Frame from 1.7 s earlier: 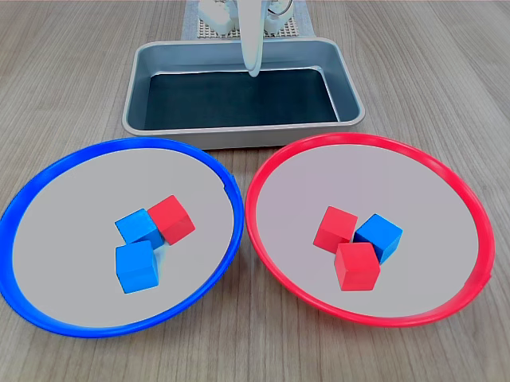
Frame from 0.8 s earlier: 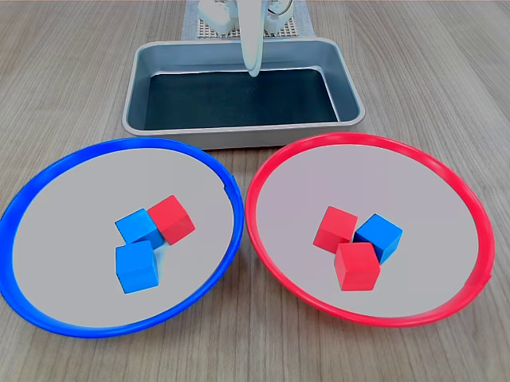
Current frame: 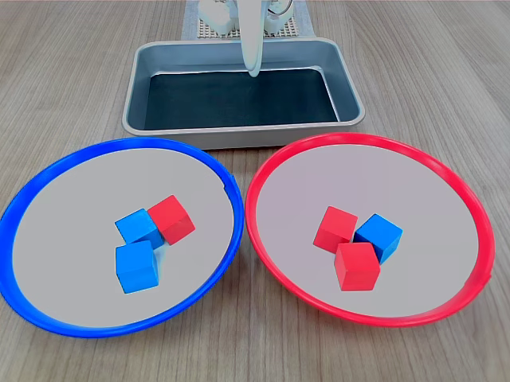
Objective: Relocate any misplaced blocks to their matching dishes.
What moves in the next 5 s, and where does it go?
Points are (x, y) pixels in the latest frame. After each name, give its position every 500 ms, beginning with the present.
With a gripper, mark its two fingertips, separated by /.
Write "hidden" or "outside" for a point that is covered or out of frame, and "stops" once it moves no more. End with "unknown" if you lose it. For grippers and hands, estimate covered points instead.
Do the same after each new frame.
red cube: (171, 220) (171, 220) (171, 220) (171, 220) (171, 220) (171, 220) (171, 219) (169, 218) (168, 216) (164, 201) (223, 171)
gripper: (250, 86)/(250, 86) (246, 74)/(246, 74) (245, 36)/(246, 35) (194, 118)/(199, 119) (157, 174)/(165, 180) (159, 201)/(169, 211) (167, 219)/(177, 229) (167, 224)/(175, 231) (169, 227)/(176, 233) (168, 226)/(169, 226) (183, 164)/(184, 165)

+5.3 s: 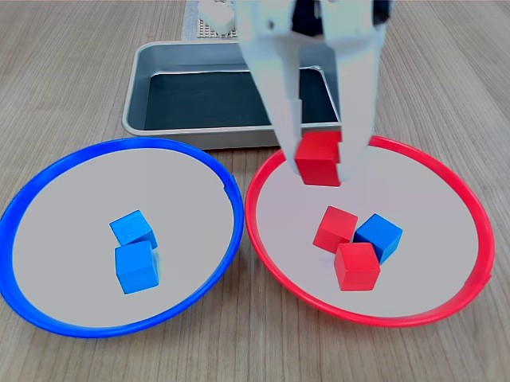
red cube: (320, 158) (333, 173) (345, 187) (352, 204) (352, 204) (352, 204) (326, 210) (324, 210) stops
gripper: (313, 172)/(314, 172) (330, 184)/(331, 184) (332, 199)/(343, 200) (344, 196)/(367, 198) (384, 184)/(409, 185) (398, 202)/(423, 204) (367, 222)/(390, 225) (365, 231)/(389, 236) (376, 230)/(408, 241) (374, 228)/(405, 240) (370, 233)/(398, 247)

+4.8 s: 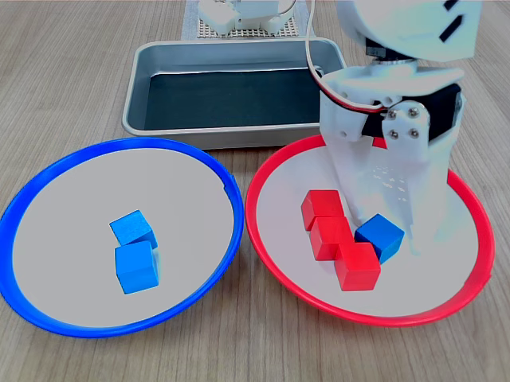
blue cube: (379, 239) (378, 239) (377, 239) (380, 227) (382, 215) (343, 145) (219, 164) (152, 188) (166, 212) (171, 224) (171, 233)
gripper: (367, 230)/(396, 243) (369, 234)/(397, 249) (358, 241)/(381, 256) (359, 239)/(364, 243) (372, 222)/(373, 222) (332, 156)/(333, 156) (177, 164)/(178, 165) (150, 202)/(150, 203) (171, 216)/(172, 216) (171, 237)/(177, 245) (151, 209)/(168, 224)

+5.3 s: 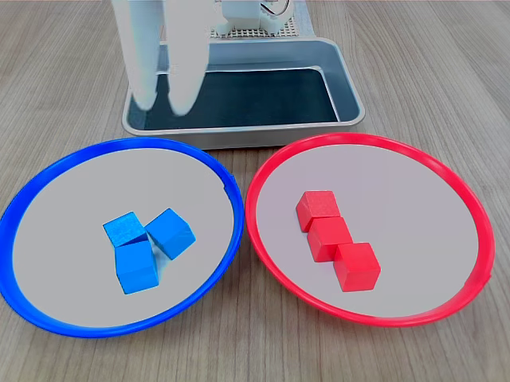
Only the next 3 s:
gripper: (161, 107)/(177, 108) (249, 19)/(249, 19) (250, 47)/(250, 47) (253, 79)/(253, 78) (252, 84)/(252, 84) stops

